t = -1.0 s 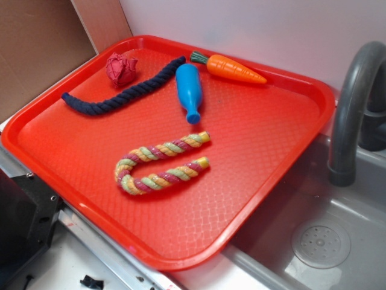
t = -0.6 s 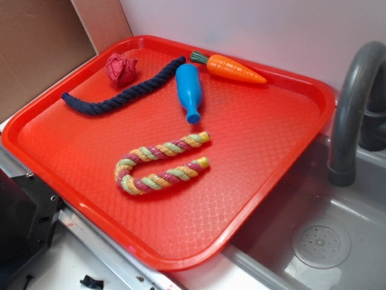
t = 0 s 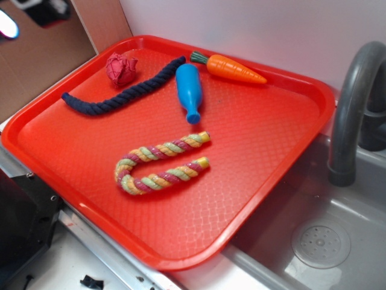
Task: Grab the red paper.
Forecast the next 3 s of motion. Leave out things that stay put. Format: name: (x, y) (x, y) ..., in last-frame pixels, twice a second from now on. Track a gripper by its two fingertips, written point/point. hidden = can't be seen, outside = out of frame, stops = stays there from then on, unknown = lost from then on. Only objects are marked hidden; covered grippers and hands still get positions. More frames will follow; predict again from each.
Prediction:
crumpled red paper: (121, 70) (121, 70) (121, 70) (121, 70) (121, 70) (107, 49) (93, 29)
robot's right gripper: (16, 32)/(58, 16) (63, 53)/(103, 33) (90, 62)/(126, 45) (102, 68)/(137, 54) (107, 77)/(140, 64) (110, 78)/(137, 67) (99, 43)/(129, 36)

